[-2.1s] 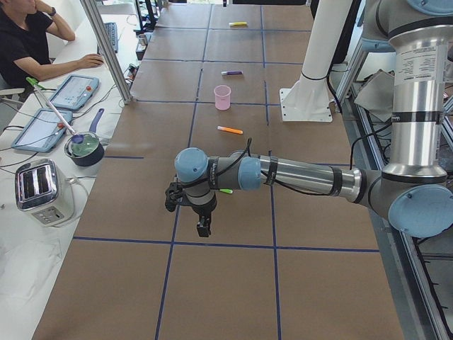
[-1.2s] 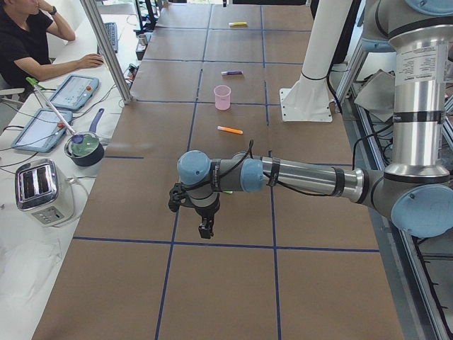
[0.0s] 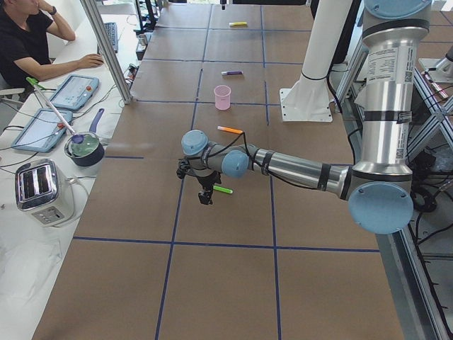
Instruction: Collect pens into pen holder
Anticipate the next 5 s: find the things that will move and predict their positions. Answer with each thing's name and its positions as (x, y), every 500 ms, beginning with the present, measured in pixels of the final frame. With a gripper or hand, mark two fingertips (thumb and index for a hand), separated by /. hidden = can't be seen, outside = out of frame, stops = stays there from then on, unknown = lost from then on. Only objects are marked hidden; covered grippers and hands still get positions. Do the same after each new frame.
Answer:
green marker pen: (217, 188) (217, 188) (217, 188) (217, 188) (216, 183) (214, 176) (212, 169) (213, 145) (217, 110) (220, 84) (221, 89)
hand (with wristwatch) on the left: (33, 7)/(30, 2) (33, 7)/(30, 2) (33, 7)/(30, 2) (33, 7)/(30, 2) (45, 13)/(44, 10) (60, 20)/(62, 20) (75, 27)/(80, 29) (86, 30)/(92, 32) (96, 32)/(103, 31) (103, 35)/(110, 31) (99, 38)/(105, 37)
robot's left gripper: (210, 203)/(218, 185) (212, 194)/(220, 177) (213, 195)/(220, 181) (210, 194)/(216, 181) (211, 193)/(216, 183) (212, 191)/(216, 185) (210, 181)/(212, 178) (203, 133)/(205, 130) (214, 94)/(215, 92) (216, 81)/(217, 79) (213, 79)/(214, 77)

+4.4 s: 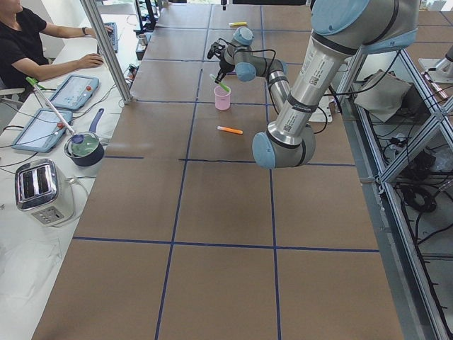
green marker pen: (219, 83) (220, 88) (221, 94) (222, 98) hidden hidden hidden hidden hidden hidden hidden
yellow marker pen: (238, 24) (238, 24) (238, 24) (238, 24) (238, 24) (238, 24) (238, 24) (234, 23) (229, 21) (225, 20) hidden
hand (with wristwatch) on the left: (103, 34)/(111, 30) (100, 37)/(106, 36) (96, 40)/(102, 41) (93, 42)/(98, 44) (92, 40)/(97, 38) stops
robot's left gripper: (217, 83)/(218, 81) (212, 78)/(213, 76) (214, 85)/(218, 77) (211, 94)/(218, 82) (199, 120)/(209, 109) (195, 127)/(205, 115) (195, 126)/(206, 115) (195, 126)/(206, 114) (196, 123)/(206, 112) stops
robot's right gripper: (225, 11)/(223, 6) (225, 11)/(223, 6) (225, 12)/(223, 6) (226, 14)/(224, 9) (228, 21)/(227, 15) (234, 26)/(233, 21) (235, 27)/(234, 23) (234, 26)/(234, 25) (232, 24)/(232, 23) (223, 21)/(222, 20) (211, 32)/(210, 31)

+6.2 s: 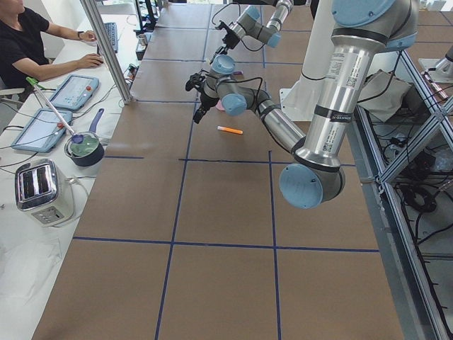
orange marker pen: (230, 130) (230, 130) (230, 130) (230, 130) (230, 130) (230, 130) (226, 119) (220, 102) (215, 86) (214, 79) (216, 80)
hand (with wristwatch) on the left: (91, 40)/(96, 39) (92, 43)/(97, 43) (92, 47)/(97, 46) (90, 46)/(95, 47) (85, 43)/(90, 44) (50, 21)/(47, 16) (49, 22)/(46, 16) (67, 35)/(68, 29) (84, 47)/(89, 42) (92, 49)/(98, 47) (93, 44)/(98, 44)
robot's left gripper: (197, 123)/(207, 110) (197, 124)/(207, 111) (199, 127)/(208, 114) (211, 130)/(219, 117) (220, 132)/(226, 120) (224, 136)/(229, 125) (226, 134)/(228, 130) (224, 125)/(225, 123) (212, 92)/(214, 90) (209, 73)/(210, 71) (213, 79)/(214, 76)
robot's right gripper: (210, 66)/(210, 65) (213, 75)/(213, 74) (215, 77)/(213, 74) (216, 73)/(213, 68) (213, 67)/(211, 61) (213, 60)/(212, 54) (213, 59)/(212, 54) (214, 57)/(212, 52) (215, 49)/(213, 45) (215, 44)/(214, 41) (215, 45)/(214, 42)

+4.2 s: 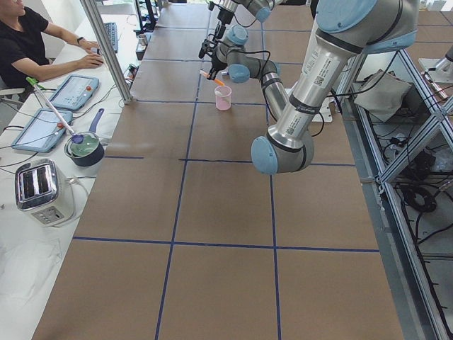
orange marker pen: (212, 79) (215, 79) (217, 82) (220, 90) (222, 98) hidden hidden hidden hidden hidden hidden
hand (with wristwatch) on the left: (92, 52)/(98, 48) (93, 47)/(98, 45) (93, 42)/(98, 43) stops
robot's left gripper: (209, 80)/(210, 78) (211, 75)/(212, 72) (214, 81)/(215, 78) (213, 83)/(216, 75) (205, 87)/(210, 76) (198, 103)/(204, 91) stops
robot's right gripper: (215, 46)/(213, 43) (215, 45)/(214, 42) (215, 46)/(214, 42) (215, 46)/(214, 43) (216, 57)/(216, 52) (226, 69)/(225, 61) (231, 74)/(229, 66) (233, 76)/(232, 70) stops

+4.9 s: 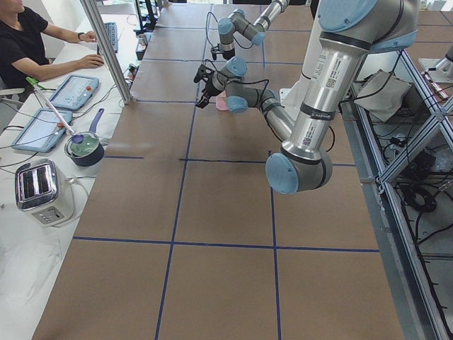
robot's left gripper: (198, 106)/(203, 94) (198, 106)/(203, 93) (198, 105)/(204, 92) (198, 105)/(204, 92) (198, 106)/(204, 93) (198, 107)/(204, 95) (198, 118)/(205, 106) (199, 149)/(209, 139) (187, 173)/(199, 160) (184, 204)/(197, 185) (192, 226)/(201, 204)
robot's right gripper: (232, 76)/(231, 72) (230, 74)/(229, 72) (222, 65)/(222, 64) (218, 68)/(218, 67) (216, 74)/(216, 73) (218, 78)/(218, 77) (222, 78)/(221, 72) (219, 71)/(218, 66) (214, 48)/(212, 42) (212, 20)/(211, 15) (216, 9)/(216, 5)

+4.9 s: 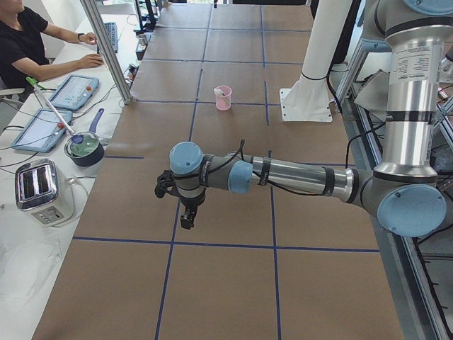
white reacher stick with green handle: (54, 109) (54, 109) (54, 109) (54, 109) (54, 109) (55, 109) (56, 109) (50, 99) (40, 83) (30, 67) (26, 59)
hand (with wristwatch) on the left: (92, 42)/(97, 42) (85, 49)/(91, 49) (80, 54)/(87, 55) (82, 54)/(91, 53) outside outside outside outside outside outside outside
hand (bare wrist) on the right: (97, 57)/(103, 59) (97, 56)/(103, 59) (94, 55)/(101, 57) (86, 49)/(93, 52) (60, 59)/(65, 66) (34, 72)/(36, 83) (39, 71)/(46, 81) (42, 71)/(49, 79) (43, 70)/(50, 77) stops
robot's left gripper: (191, 225)/(200, 202) (199, 231)/(205, 207) (202, 234)/(207, 210) (202, 235)/(207, 211) (201, 236)/(206, 212) (201, 236)/(206, 212) (201, 237)/(206, 213) (202, 237)/(207, 213) (201, 234)/(206, 210) stops
robot's right gripper: (216, 9)/(216, 5) (219, 8)/(219, 4) (222, 3)/outside (231, 2)/outside (234, 5)/outside (233, 5)/(232, 1) stops

